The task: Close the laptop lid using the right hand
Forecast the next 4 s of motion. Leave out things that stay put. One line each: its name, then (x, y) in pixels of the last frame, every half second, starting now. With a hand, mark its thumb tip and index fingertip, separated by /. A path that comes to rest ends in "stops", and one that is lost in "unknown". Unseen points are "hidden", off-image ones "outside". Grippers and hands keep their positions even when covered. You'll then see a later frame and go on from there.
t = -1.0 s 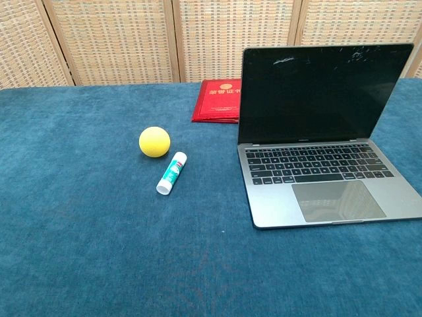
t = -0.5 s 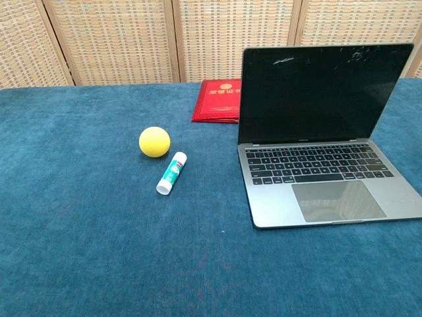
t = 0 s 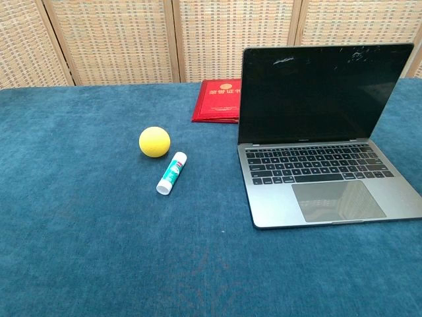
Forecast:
silver laptop: (324, 133) (324, 133) (324, 133) (328, 142) (331, 164) (334, 180) (332, 183) stops
right robot hand: outside (415, 35)/(373, 13) (391, 57)/(363, 46) (402, 73)/(374, 69) (407, 103)/(374, 106) (409, 150)/(372, 154) (415, 187)/(375, 186) (420, 203)/(381, 199) (421, 136)/(394, 130)

